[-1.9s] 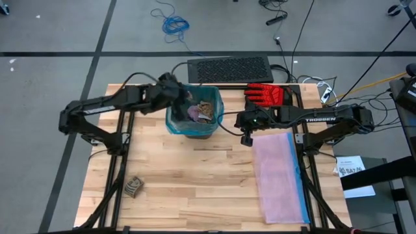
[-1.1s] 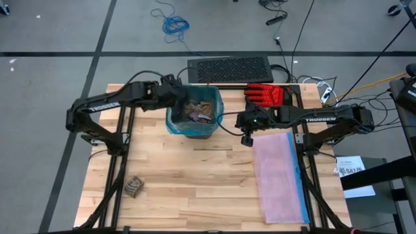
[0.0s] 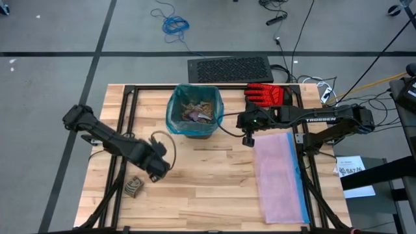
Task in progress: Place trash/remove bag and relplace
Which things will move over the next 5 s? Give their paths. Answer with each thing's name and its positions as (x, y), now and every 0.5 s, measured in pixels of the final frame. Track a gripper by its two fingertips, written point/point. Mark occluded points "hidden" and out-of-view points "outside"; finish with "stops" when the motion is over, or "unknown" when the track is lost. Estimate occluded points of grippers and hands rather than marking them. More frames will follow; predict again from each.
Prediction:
printed cardboard scrap: (133, 187) (133, 187) (131, 186) (131, 186) (144, 184) hidden (185, 105) (190, 108) (195, 110) stops
robot's left gripper: (149, 159)/(153, 165) (143, 178)/(148, 183) (131, 182)/(136, 187) (131, 181)/(132, 184) (146, 176)/(146, 176) (177, 146)/(177, 146) (185, 98)/(185, 98) (192, 90)/(192, 90) (198, 99)/(198, 99) (198, 93)/(199, 97) (183, 83)/(184, 83)

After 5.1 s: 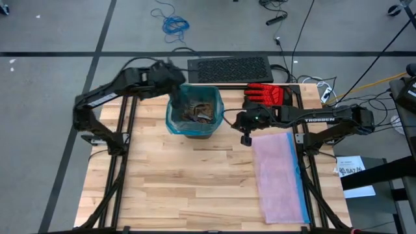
robot's left gripper: (178, 83)/(179, 84) (169, 89)/(169, 89) (172, 97)/(172, 97) (172, 99)/(172, 99) (172, 99)/(172, 99) (172, 99)/(172, 99) (172, 99)/(172, 99) (172, 99)/(172, 99) (172, 100)/(172, 100) (175, 104)/(175, 104) (179, 113)/(179, 113)
robot's right gripper: (231, 126)/(231, 126) (233, 123)/(233, 123) (233, 125)/(233, 125) (234, 123)/(234, 122) (231, 129)/(232, 123) (221, 128)/(221, 123) (217, 125)/(218, 121) (217, 122)/(217, 121) (218, 126)/(218, 126) (216, 125)/(216, 125) (214, 130)/(214, 130)

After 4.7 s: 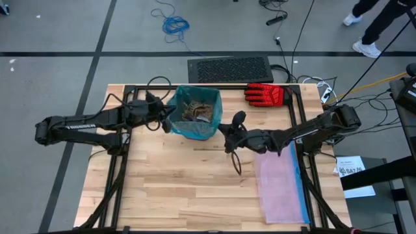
robot's left gripper: (176, 107)/(176, 107) (181, 117)/(181, 117) (186, 124)/(186, 124) (188, 130)/(188, 133) (188, 137)/(189, 144) (185, 139)/(187, 145) (184, 130)/(187, 136) (182, 124)/(182, 125) (185, 120)/(185, 120) (182, 116)/(182, 116) (180, 115)/(180, 115)
robot's right gripper: (216, 124)/(216, 124) (213, 129)/(213, 129) (212, 116)/(212, 116) (214, 111)/(214, 111) (214, 112)/(214, 112) (215, 112)/(215, 112) (215, 112)/(215, 112) (215, 112)/(215, 112) (217, 117)/(217, 117) (213, 118)/(213, 118) (213, 124)/(212, 114)

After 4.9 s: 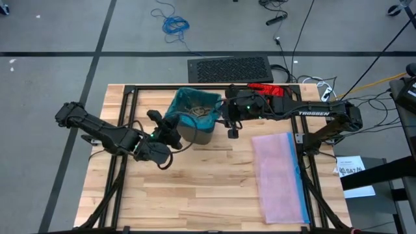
blue plastic trash bag: (193, 109) (195, 110) (195, 109) (196, 110) (203, 113) (201, 121) (198, 130) (197, 132) (196, 131) stops
grey trash bin: (194, 120) (195, 120) (196, 120) (196, 120) (202, 121) (201, 130) (198, 140) (197, 143) (198, 141) stops
robot's left gripper: (181, 115)/(181, 115) (178, 110)/(178, 110) (180, 109)/(180, 109) (180, 109)/(180, 109) (180, 109)/(180, 109) (180, 109)/(180, 109) (183, 111)/(183, 111) (185, 114)/(185, 114) (186, 115)/(186, 115) (187, 108)/(187, 108) (186, 107)/(186, 107)
robot's right gripper: (213, 121)/(213, 113) (215, 143)/(213, 132) (210, 141)/(208, 131) (209, 136)/(207, 127) (215, 147)/(213, 141) (216, 149)/(216, 148) (220, 159)/(220, 157) (214, 159)/(211, 151) (215, 157)/(212, 148) (206, 148)/(205, 138) (210, 119)/(213, 110)

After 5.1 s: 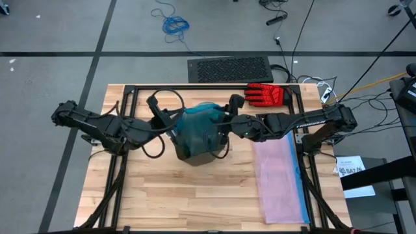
robot's left gripper: (186, 109)/(186, 109) (191, 116)/(191, 116) (191, 116)/(191, 116) (191, 116)/(191, 116) (191, 116)/(191, 116) (191, 115)/(191, 115) (191, 120)/(191, 120) (193, 126)/(193, 126) (192, 122)/(193, 125) (190, 104)/(192, 108) (177, 97)/(178, 99)
robot's right gripper: (210, 117)/(213, 107) (213, 105)/(216, 96) (222, 110)/(225, 100) (212, 127)/(213, 117) (214, 136)/(214, 126) (200, 143)/(200, 132) (206, 129)/(207, 119) (203, 116)/(204, 111) (207, 115)/(207, 115) (209, 105)/(209, 105) (206, 112)/(206, 112)

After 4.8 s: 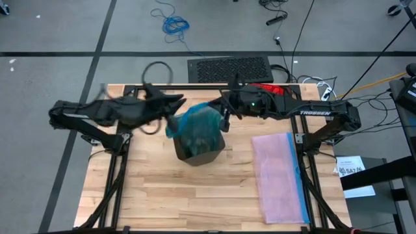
grey trash bin: (198, 139) (198, 139) (198, 139) (198, 139) (199, 139) (202, 140) (204, 140) stops
printed cardboard scrap: hidden hidden hidden hidden (195, 132) (197, 133) (198, 134) (200, 135) (202, 135) stops
shredded brown paper clump: hidden hidden hidden hidden (192, 134) (194, 135) (196, 136) (197, 137) (198, 137) stops
robot's left gripper: (184, 96)/(186, 99) (171, 119)/(171, 119) (156, 124)/(156, 124) (164, 136)/(164, 136) (163, 136)/(166, 134) (167, 137)/(171, 134) (178, 138)/(179, 138) (173, 119)/(173, 119) (168, 111)/(168, 111) (168, 108)/(168, 108) (174, 114)/(174, 114)
robot's right gripper: (207, 104)/(207, 104) (205, 119)/(205, 119) (206, 121)/(206, 121) (206, 124)/(206, 124) (207, 127)/(207, 127) (207, 128)/(207, 128) (207, 128)/(207, 128) (212, 134)/(212, 134) (214, 141)/(214, 136) (201, 106)/(202, 98) (194, 107)/(193, 102)

